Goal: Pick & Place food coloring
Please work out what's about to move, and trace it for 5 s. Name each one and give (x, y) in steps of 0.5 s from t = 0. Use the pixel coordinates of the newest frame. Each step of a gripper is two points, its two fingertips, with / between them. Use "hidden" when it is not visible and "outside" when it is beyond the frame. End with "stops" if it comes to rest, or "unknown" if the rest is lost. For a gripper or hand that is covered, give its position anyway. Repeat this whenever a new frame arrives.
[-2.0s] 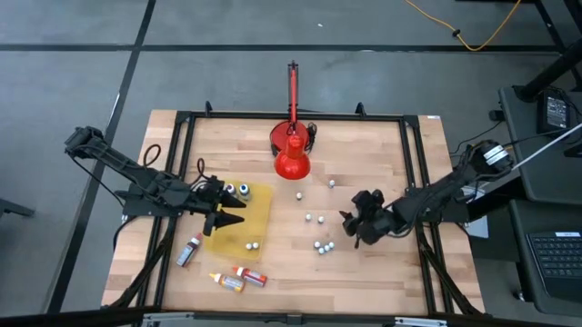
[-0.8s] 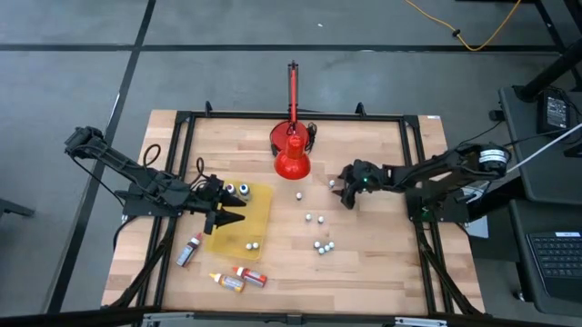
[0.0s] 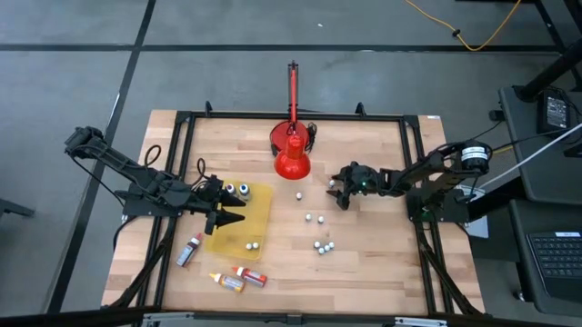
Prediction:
small white-capped food coloring bottle: (331, 184) (331, 184) (332, 184) (330, 183) (321, 169) (283, 174) (261, 185) stops
robot's left gripper: (246, 205)/(245, 218) (246, 205)/(245, 218) (246, 204)/(245, 217) (242, 181)/(242, 198) (236, 168)/(237, 186) (253, 162)/(254, 182) (259, 173)/(258, 192) (264, 180)/(263, 195) (262, 178)/(261, 192) (264, 179)/(264, 189) (263, 181)/(263, 188)
robot's right gripper: (330, 196)/(335, 182) (331, 193)/(335, 183) (331, 189)/(332, 187) (328, 190)/(329, 188) (319, 175)/(321, 172) (282, 178)/(283, 174) (259, 192)/(260, 188) stops

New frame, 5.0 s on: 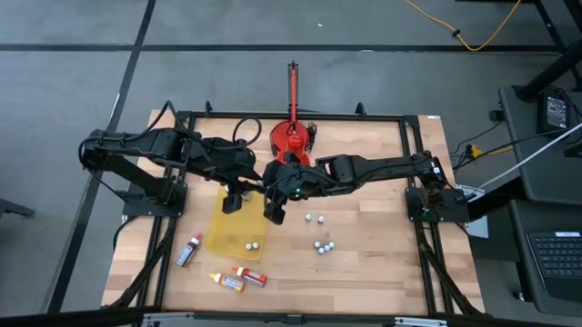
small white-capped food coloring bottle: (260, 184) (259, 185) (251, 189) (240, 201) (234, 220) (235, 232) (241, 242) (240, 246) stops
robot's left gripper: (263, 181)/(263, 188) (261, 184)/(261, 188) (254, 187)/(254, 191) (242, 199)/(242, 202) (238, 220)/(238, 223) (238, 231)/(238, 234) (244, 243)/(245, 246) (242, 239)/(242, 246) (241, 227)/(242, 240) (247, 208)/(246, 224) (248, 213)/(245, 227)
robot's right gripper: (258, 192)/(260, 189) (258, 194)/(260, 188) (256, 201)/(261, 185) (265, 231)/(269, 213) (269, 238)/(274, 219) (268, 238)/(274, 219) (270, 242)/(275, 223) (270, 242)/(275, 223) (297, 225)/(306, 207) (329, 238)/(341, 224) (339, 235)/(349, 222)

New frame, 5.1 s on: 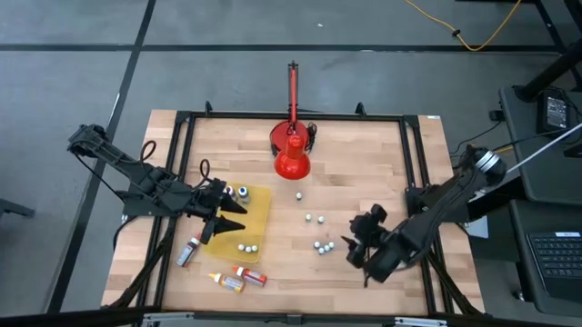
small white-capped food coloring bottle: (321, 220) (321, 220) (321, 220) (321, 220) (321, 220) (321, 220) (320, 219) (320, 218) (308, 209) (289, 194) (278, 192)
robot's left gripper: (247, 213)/(245, 227) (248, 211)/(247, 224) (249, 208)/(248, 221) (249, 209)/(248, 221) (249, 212)/(247, 224) (249, 212)/(247, 224) (248, 214)/(246, 226) (252, 201)/(249, 216) (248, 177)/(246, 196) (256, 171)/(255, 190) (268, 186)/(265, 205)
robot's right gripper: (341, 236)/(350, 222) (345, 228)/(345, 212) (342, 223)/(341, 209) (340, 220)/(338, 207) (328, 226)/(325, 213) (321, 230)/(318, 217) (320, 224)/(319, 219) (320, 223)/(320, 219) (311, 215)/(312, 210) (287, 196)/(288, 191) (257, 203)/(258, 197)

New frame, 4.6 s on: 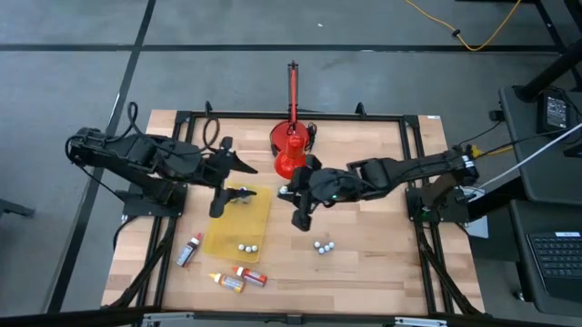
small white-capped food coloring bottle: (285, 191) (277, 192) (269, 194) (264, 195) (264, 195) (264, 195) (264, 195) (264, 195) (263, 196) (258, 198) (245, 205)
robot's left gripper: (258, 174)/(257, 192) (268, 188)/(266, 206) (266, 184)/(265, 201) (264, 184)/(264, 199) (265, 187)/(265, 200) (265, 190)/(265, 202) (265, 193)/(264, 201) (265, 194)/(265, 198) (265, 194)/(265, 198) (260, 197)/(260, 201) (246, 202)/(246, 205)
robot's right gripper: (279, 197)/(281, 192) (257, 204)/(258, 198) (258, 204)/(259, 199) (259, 202)/(260, 196) (259, 202)/(260, 196) (259, 202)/(260, 196) (259, 202)/(260, 196) (259, 202)/(260, 196) (259, 203)/(260, 195) (259, 207)/(262, 191) (261, 214)/(264, 195)

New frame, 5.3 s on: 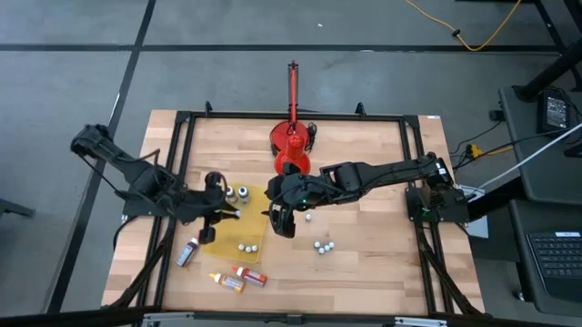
small white-capped food coloring bottle: (236, 213) (231, 229) (230, 235) (232, 240) (231, 244) stops
robot's left gripper: (239, 213)/(238, 216) (233, 231)/(233, 234) (231, 233)/(231, 236) (236, 239)/(236, 241) (235, 242)/(235, 248) (234, 240)/(234, 247) (237, 230)/(236, 239) (242, 215)/(241, 231) (245, 210)/(245, 224) (248, 214)/(246, 228) (248, 213)/(247, 227)
robot's right gripper: (262, 214)/(265, 195) (262, 214)/(265, 195) (264, 214)/(267, 195) (266, 214)/(269, 195) (267, 214)/(270, 195) (267, 214)/(270, 195) (277, 212)/(282, 194) (322, 197)/(325, 179) (356, 202)/(358, 185) (356, 227)/(355, 211) (346, 234)/(343, 220)

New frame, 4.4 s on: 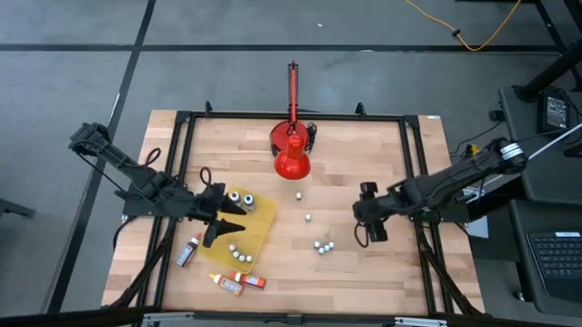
small white-capped food coloring bottle: (331, 245) (331, 245) (331, 245) (331, 245) (331, 246) (331, 246) (334, 242) (338, 234) (321, 203) (296, 187) (289, 188)
robot's left gripper: (247, 214)/(246, 228) (248, 214)/(246, 227) (249, 211)/(248, 224) (249, 211)/(248, 224) (248, 212)/(247, 226) (248, 212)/(247, 226) (249, 211)/(248, 224) (257, 194)/(257, 207) (271, 178)/(272, 194) (289, 173)/(291, 190) (288, 177)/(290, 192)
robot's right gripper: (359, 225)/(356, 210) (347, 233)/(344, 219) (346, 246)/(340, 232) (337, 252)/(331, 238) (333, 255)/(328, 241) (332, 251)/(329, 245) (331, 251)/(330, 246) (335, 239)/(334, 234) (316, 206)/(316, 200) (288, 193)/(289, 187) (283, 194)/(283, 188)

